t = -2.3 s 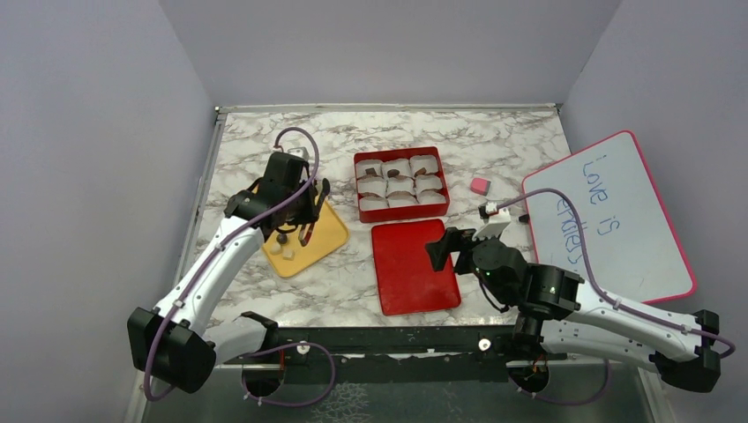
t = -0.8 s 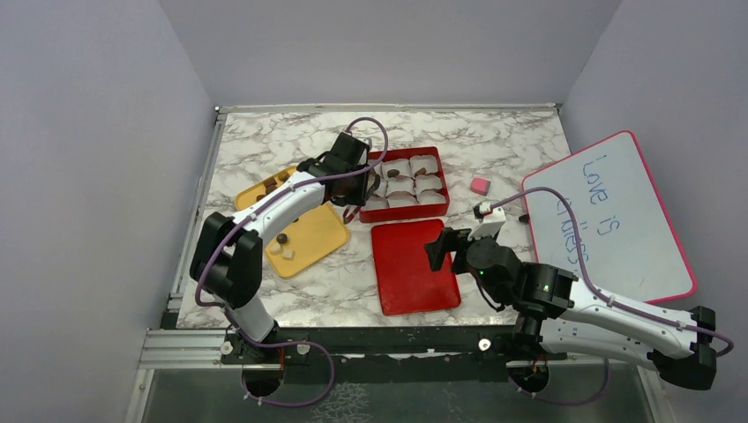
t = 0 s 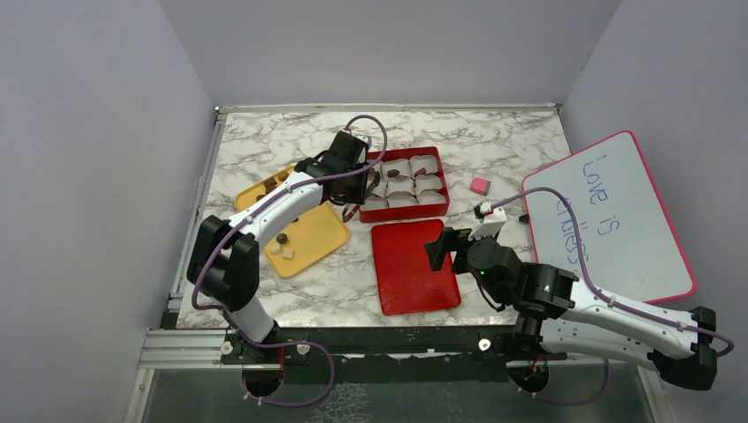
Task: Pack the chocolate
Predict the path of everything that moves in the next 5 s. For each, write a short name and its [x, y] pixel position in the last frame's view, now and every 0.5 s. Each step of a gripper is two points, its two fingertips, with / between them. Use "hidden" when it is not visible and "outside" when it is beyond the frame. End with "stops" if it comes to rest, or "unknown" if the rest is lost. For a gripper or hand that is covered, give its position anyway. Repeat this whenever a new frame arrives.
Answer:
tongs with black tips: [361, 197] [351, 191] [318, 204] [289, 224] [290, 225] [293, 229] [295, 230] [299, 225] [312, 204] [351, 198] [378, 198]
robot's left gripper: [355, 198]/[364, 199] [348, 184]/[357, 185] [312, 204]/[322, 203] [286, 229]/[295, 227] [286, 232]/[296, 230] [288, 235]/[298, 233] [293, 234]/[300, 233] [296, 227]/[302, 226] [308, 205]/[313, 204] [350, 199]/[356, 199] [378, 202]/[383, 203]

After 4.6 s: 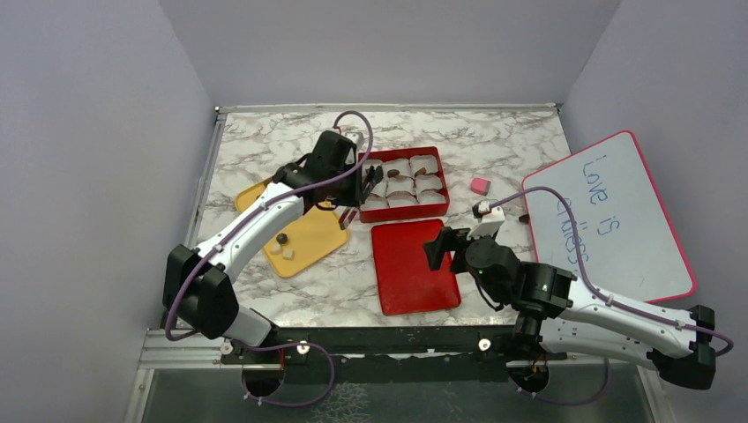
tongs with black tips: [360, 197] [382, 199] [383, 201] [382, 197] [381, 190] [355, 202] [319, 218] [295, 230] [286, 241] [285, 248] [286, 250]
robot's left gripper: [358, 200]/[363, 200] [381, 202]/[386, 203] [381, 204]/[387, 205] [379, 202]/[388, 204] [374, 191]/[383, 193] [350, 203]/[360, 204] [311, 217]/[321, 216] [287, 230]/[298, 229] [281, 243]/[291, 241] [280, 253]/[291, 252] [283, 254]/[292, 252]

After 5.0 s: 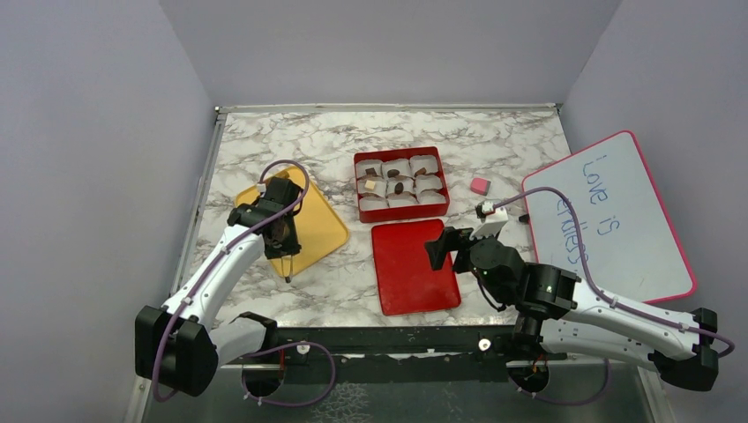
tongs with black tips: [286, 250] [286, 249] [283, 247] [286, 248] [290, 240] [307, 227] [344, 208] [382, 189] [404, 190] [409, 193] [410, 193]
robot's left gripper: [283, 254]/[292, 252] [280, 249]/[292, 247] [276, 253]/[287, 251] [282, 254]/[290, 252] [287, 247]/[293, 245] [296, 227]/[302, 226] [323, 192]/[328, 191] [375, 187]/[380, 187] [403, 193]/[407, 193] stops
robot's right gripper: [427, 242]/[459, 238] [426, 243]/[458, 239] [427, 242]/[460, 238] [428, 243]/[460, 238] [428, 243]/[460, 238] [427, 243]/[460, 239] [428, 241]/[461, 238] [442, 228]/[476, 229] [449, 226]/[483, 229] stops

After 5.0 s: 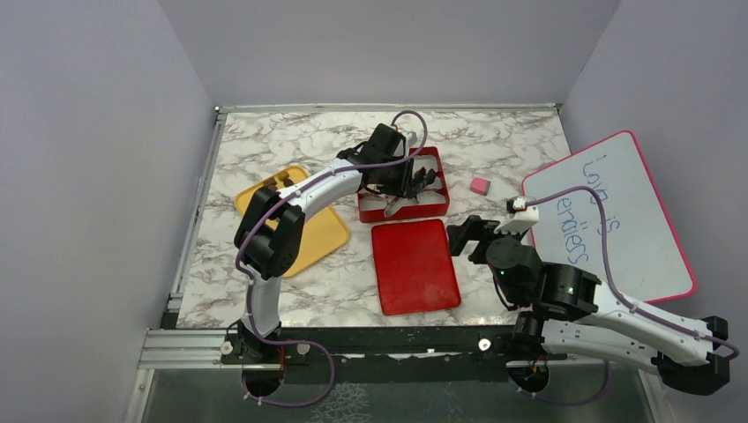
tongs with black tips: [410, 193] [396, 181] [348, 170] [295, 189] [285, 203] [285, 209] [285, 212] [286, 217] [289, 218] [296, 215] [299, 210]
robot's left gripper: [405, 195]/[412, 196] [397, 183]/[405, 184] [338, 172]/[346, 171] [287, 193]/[296, 191] [279, 210]/[290, 208] [280, 215]/[291, 213] [281, 218]/[292, 216] [280, 222]/[291, 220] [285, 223]/[296, 220] [295, 217]/[300, 216] [297, 213]/[302, 212]
robot's right gripper: [450, 226]/[484, 229] [439, 226]/[474, 227] [425, 234]/[459, 232] [418, 239]/[452, 234] [417, 237]/[451, 233] [415, 237]/[449, 233] stops

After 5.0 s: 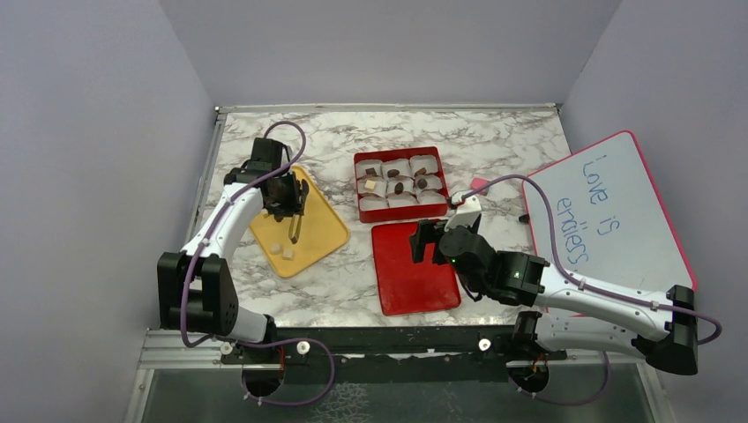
tongs with black tips: [299, 210] [314, 200] [348, 204] [360, 208] [360, 211] [358, 213] [356, 216] [348, 205] [329, 200] [297, 220] [291, 224]
robot's left gripper: [297, 213]/[302, 212] [314, 202]/[318, 201] [348, 206]/[352, 206] [359, 213]/[363, 213] [356, 218]/[360, 218] [354, 219]/[359, 219] [352, 220]/[359, 220] [346, 211]/[353, 212] [324, 201]/[332, 201] [294, 221]/[302, 220] [287, 227]/[298, 225]

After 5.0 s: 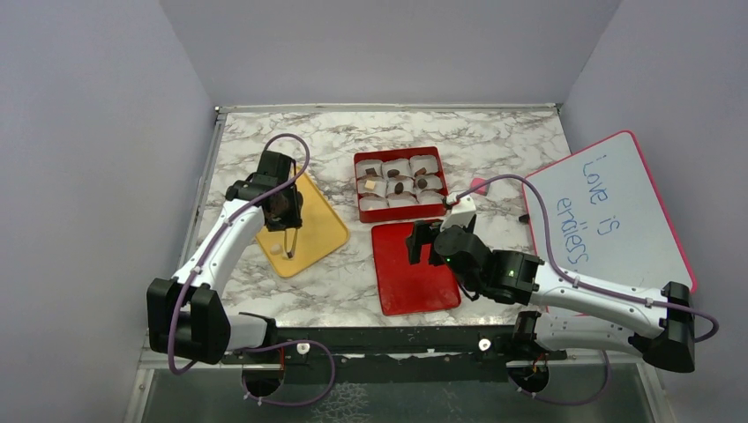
tongs with black tips: [291, 224] [288, 226] [290, 227] [293, 227] [300, 218] [316, 204] [354, 207] [382, 216] stops
robot's left gripper: [287, 227]/[297, 225] [283, 231]/[294, 229] [287, 230]/[295, 228] [291, 230]/[298, 229] [297, 221]/[302, 220] [311, 206]/[315, 205] [354, 208]/[359, 209] [382, 218]/[386, 218] stops
robot's right gripper: [407, 238]/[441, 233] [407, 239]/[441, 233] [407, 238]/[441, 233] [407, 238]/[441, 233] [408, 237]/[442, 232] [409, 236]/[442, 231] [413, 233]/[447, 229] [418, 233]/[451, 229] stops

